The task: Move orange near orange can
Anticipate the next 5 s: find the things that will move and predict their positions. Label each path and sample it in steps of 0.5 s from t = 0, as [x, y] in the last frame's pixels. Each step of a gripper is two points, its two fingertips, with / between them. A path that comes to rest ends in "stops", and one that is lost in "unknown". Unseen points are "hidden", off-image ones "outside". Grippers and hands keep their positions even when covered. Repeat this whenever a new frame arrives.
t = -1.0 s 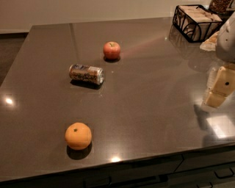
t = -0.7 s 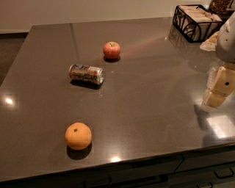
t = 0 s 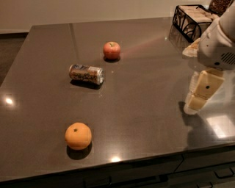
orange fruit: [78, 136] [78, 136] [78, 136] [78, 136] [78, 136] [78, 136] [78, 136] [78, 136] [77, 137] [87, 120] [98, 104]
robot gripper: [189, 112]/[183, 53] [170, 125]/[161, 64] [147, 142]/[134, 76] [126, 154]/[116, 86] [106, 166]/[97, 95] [96, 172]/[89, 101] [86, 178]/[82, 107] [75, 166]/[74, 116] [69, 153]/[69, 125] [79, 134]/[80, 109] [89, 115]/[94, 94]

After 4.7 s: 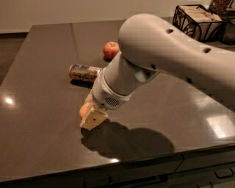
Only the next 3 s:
orange fruit: [91, 113] [101, 99] [110, 87] [113, 83] [114, 81] [115, 81] [118, 82]
robot gripper: [83, 126]/[84, 102] [92, 109]/[99, 89] [101, 93]/[111, 78] [104, 89]/[114, 74] [105, 87]/[116, 73] [104, 89]/[118, 71] [99, 97]/[124, 66]

